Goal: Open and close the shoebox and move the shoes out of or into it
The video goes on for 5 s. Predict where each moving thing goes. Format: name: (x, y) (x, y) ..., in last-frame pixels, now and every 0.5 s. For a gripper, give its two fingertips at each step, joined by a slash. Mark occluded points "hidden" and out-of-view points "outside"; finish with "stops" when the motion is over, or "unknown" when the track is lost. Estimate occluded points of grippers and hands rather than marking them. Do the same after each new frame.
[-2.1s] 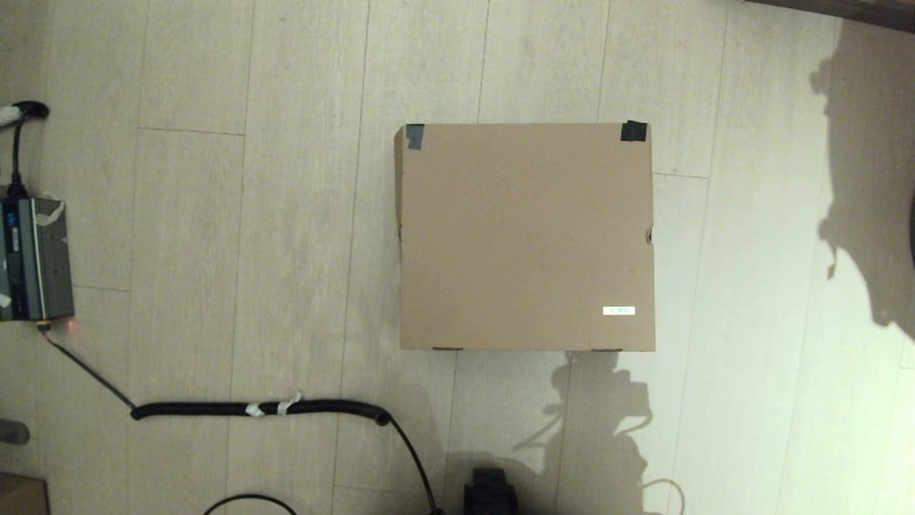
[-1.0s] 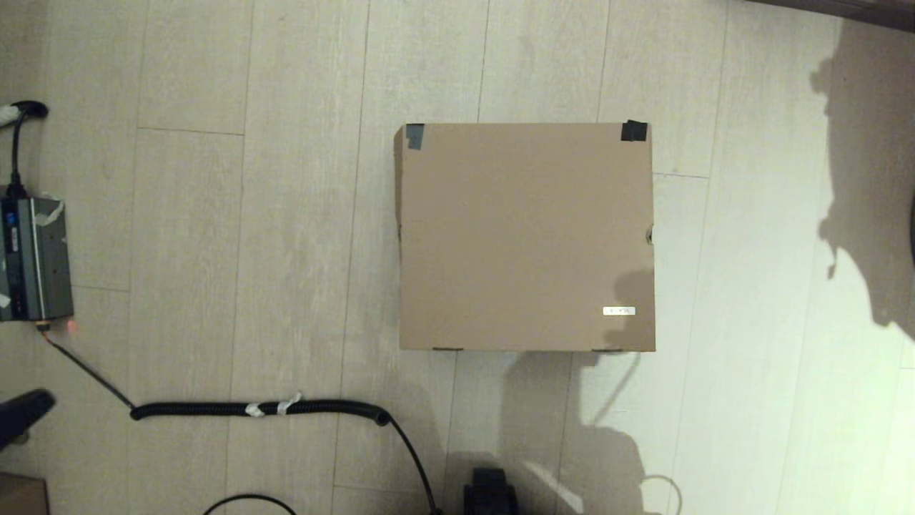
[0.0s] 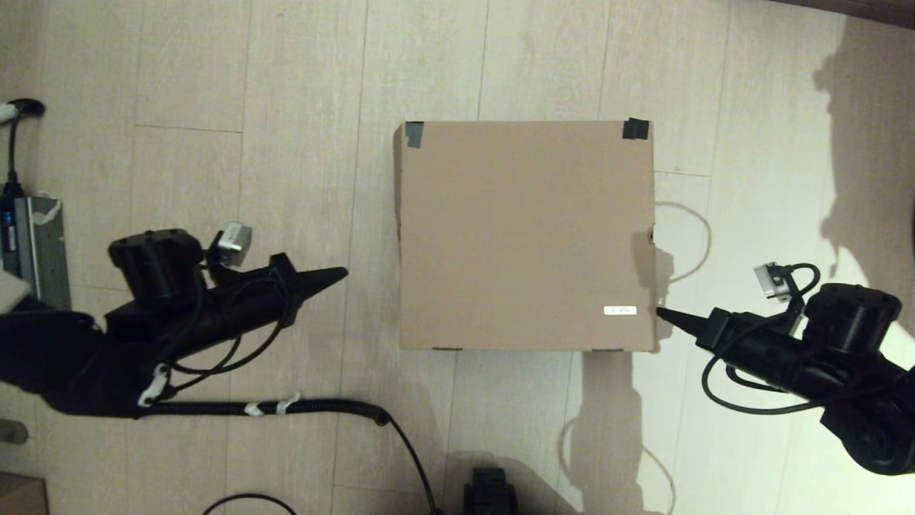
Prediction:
brown cardboard shoebox: (526, 236) (526, 236) (529, 237) (534, 239) (547, 238) (568, 217) (571, 200) (540, 202) (540, 202) (537, 206) (528, 219)
robot's left gripper: (337, 284)/(337, 283) (365, 284)/(365, 283) (381, 288)/(382, 287) (382, 286)/(383, 285) (367, 265)/(368, 264) (361, 249)/(361, 248) (397, 214)/(398, 213) (389, 246)/(390, 245) (385, 295)/(386, 294) (398, 277)/(399, 277) (406, 246)/(407, 245)
robot's right gripper: (658, 314)/(659, 315) (639, 318)/(640, 319) (641, 305)/(641, 306) (653, 291)/(653, 292) (670, 242)/(670, 244) (691, 131)/(691, 134) (690, 84)/(689, 87) (676, 102)/(675, 104) (691, 176)/(692, 177) (675, 212)/(676, 213) (658, 262)/(659, 263)

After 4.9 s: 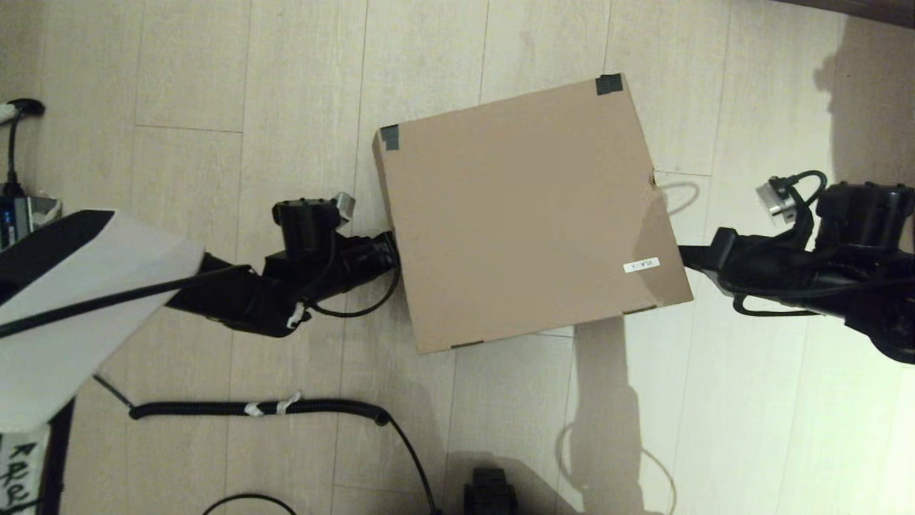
brown cardboard shoebox: (529, 215) (526, 229) (520, 218) (513, 205) (506, 192) (500, 182) (494, 172) (489, 157) (472, 142) (438, 138) (427, 132)
robot's left gripper: (404, 253)/(406, 252) (393, 235)/(394, 235) (355, 197)/(356, 196) (263, 176)/(264, 174) (229, 271)/(230, 268) (213, 303)/(212, 300) (199, 353)/(197, 349) (205, 344)/(203, 340) (224, 346)/(222, 342) (261, 307)/(259, 303) (282, 205)/(280, 202)
robot's right gripper: (658, 249)/(658, 250) (647, 314)/(648, 314) (653, 261)/(653, 262) (648, 214)/(649, 215) (639, 186)/(639, 187) (637, 159)/(638, 161) (622, 120)/(622, 122) (629, 83)/(629, 86) (662, 17)/(662, 21) outside outside

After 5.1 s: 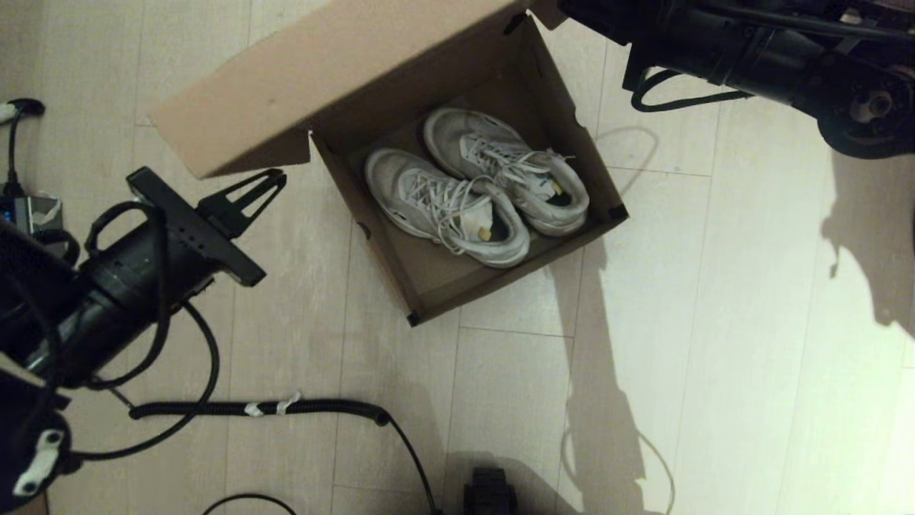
brown cardboard shoebox: (426, 132) (422, 126) (433, 132) (437, 134) (437, 134) (437, 135) (435, 137) (453, 139) (493, 145) (523, 153) (526, 154)
white sneaker: (448, 209) (448, 209) (448, 209) (448, 209) (448, 209) (446, 209) (442, 210) (445, 207) (460, 211) (477, 221) (479, 222)
white sneaker: (508, 170) (508, 170) (508, 170) (508, 170) (508, 170) (506, 171) (503, 172) (510, 181) (532, 202) (551, 221) (553, 222)
robot's left gripper: (281, 192)/(278, 189) (280, 140)/(278, 138) (270, 152)/(268, 150) (314, 221)/(313, 219) (342, 258)/(342, 257) (302, 256)/(303, 256) (313, 218)/(314, 218) (346, 185)/(347, 184) (366, 180)/(367, 179) (372, 187)/(373, 186) (347, 207)/(349, 207)
robot's right gripper: outside (554, 2)/(554, 6) (595, 69)/(595, 71) (659, 127)/(659, 128) (616, 175)/(618, 176) (604, 186)/(606, 186) (595, 192)/(597, 193) (605, 219)/(606, 220) (596, 266)/(598, 266) (595, 283)/(596, 283) (590, 246)/(592, 246)

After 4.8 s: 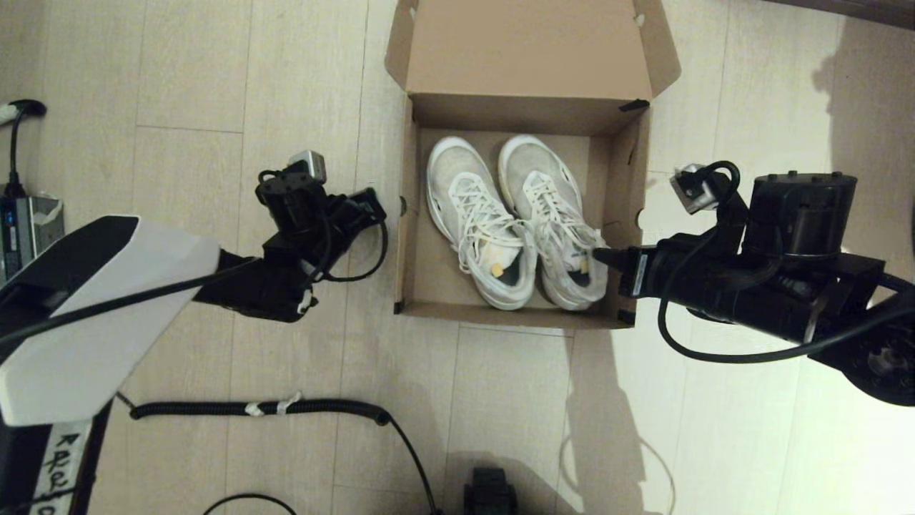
brown cardboard shoebox: (526, 154) (526, 154) (526, 154) (526, 154) (526, 154) (526, 154) (521, 149) (520, 144) (520, 139) (523, 132) (525, 127)
white sneaker: (479, 222) (479, 222) (479, 222) (479, 222) (479, 222) (479, 222) (473, 215) (481, 202) (491, 187) (528, 152) (643, 97)
white sneaker: (553, 222) (553, 222) (553, 222) (553, 222) (553, 221) (553, 220) (548, 214) (557, 202) (568, 189) (613, 157) (736, 112)
robot's left gripper: (366, 203)/(367, 202) (314, 212)/(315, 212) (295, 224)/(296, 224) (275, 219)/(277, 218) (271, 223)/(273, 223) (267, 218)/(269, 218) (258, 208)/(260, 207) (248, 195)/(250, 195) (241, 190)/(243, 189) (232, 199)/(234, 198) (218, 229)/(220, 228)
robot's right gripper: (593, 252)/(595, 252) (573, 241)/(597, 238) (526, 251)/(573, 242) (501, 265)/(560, 251) (501, 268)/(563, 254) (512, 262)/(548, 254) (523, 249)/(531, 247) (530, 229)/(538, 228) (542, 203)/(551, 202) (577, 164)/(587, 163) (740, 101)/(752, 102)

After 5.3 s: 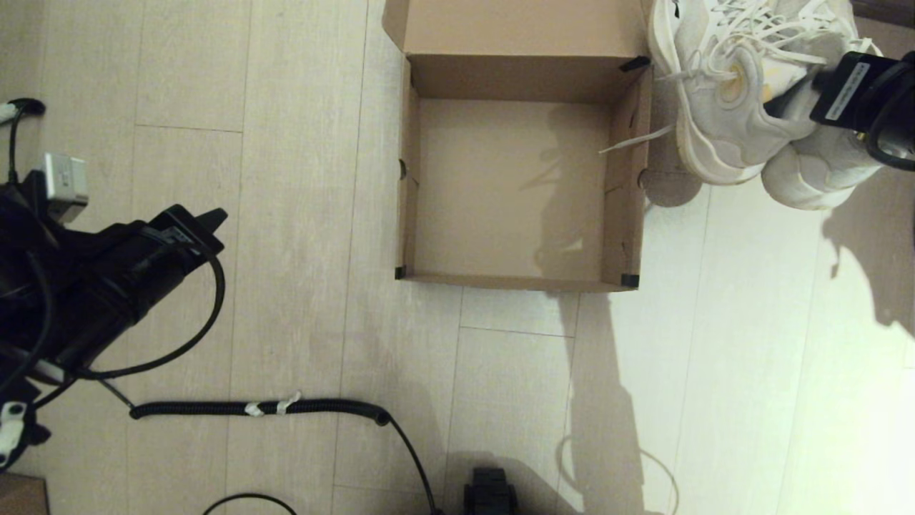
white sneaker: (726, 69) (760, 87) (752, 133) (707, 186) (697, 192) stops
white sneaker: (821, 92) (849, 111) (829, 159) (765, 220) (747, 236) stops
robot's left gripper: (214, 223)/(216, 222) (214, 225)/(216, 224) (226, 244)/(228, 243) (224, 249)/(226, 248) (272, 231)/(274, 230) (333, 181)/(335, 181) (395, 162)/(397, 162) (422, 228)/(424, 228) (426, 236)/(428, 236) (412, 266)/(414, 267) (413, 283)/(415, 283)
robot's right gripper: (821, 76)/(833, 78) (871, 71)/(884, 74) (828, 161)/(840, 163) (773, 193)/(822, 203) (713, 169)/(770, 183) (684, 143)/(687, 144) (658, 140)/(661, 141) (614, 197)/(616, 197) (587, 242)/(589, 243) (582, 274)/(584, 274) (582, 309)/(584, 309)

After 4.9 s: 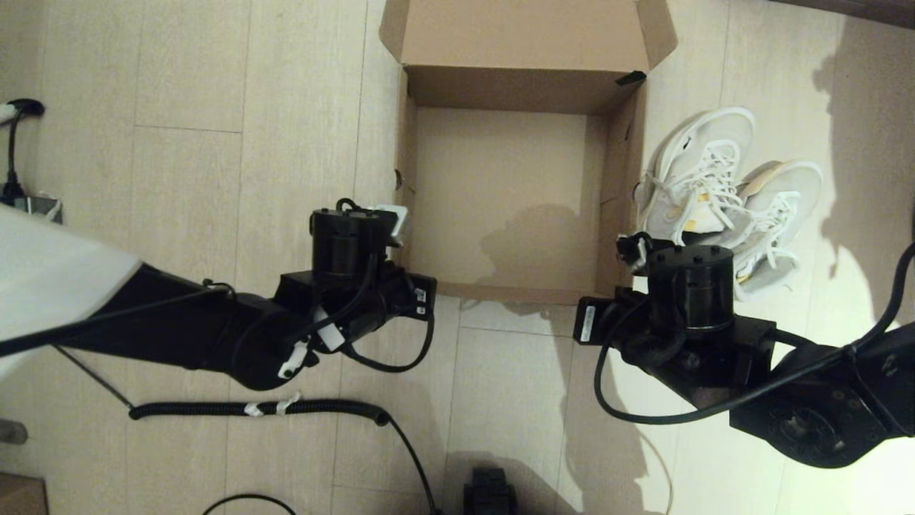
brown cardboard shoebox: (522, 137) (518, 154) (515, 160) stops
white sneaker: (696, 192) (696, 192) (696, 192) (696, 192) (696, 192) (696, 192) (696, 191) (695, 189) (698, 182) (767, 131) (758, 97)
white sneaker: (746, 235) (746, 235) (746, 235) (746, 235) (746, 235) (746, 235) (744, 233) (739, 230) (752, 217) (832, 195) (832, 182)
robot's left gripper: (413, 279)/(415, 280) (407, 311)/(409, 312) (408, 300)/(410, 301) (393, 237)/(395, 237) (306, 184)/(309, 184) (295, 187)/(297, 187) (298, 204)/(301, 204) (294, 220)/(296, 220) (290, 222)/(293, 222) (280, 231)/(283, 231) (277, 243)/(279, 243)
robot's right gripper: (582, 302)/(584, 302) (575, 343)/(578, 343) (575, 311)/(577, 311) (632, 262)/(634, 263) (740, 244)/(778, 252) (725, 240)/(785, 264) (696, 236)/(752, 265) (700, 235)/(728, 251) (729, 214)/(749, 223) (819, 157)/(842, 169) (797, 130)/(813, 147)

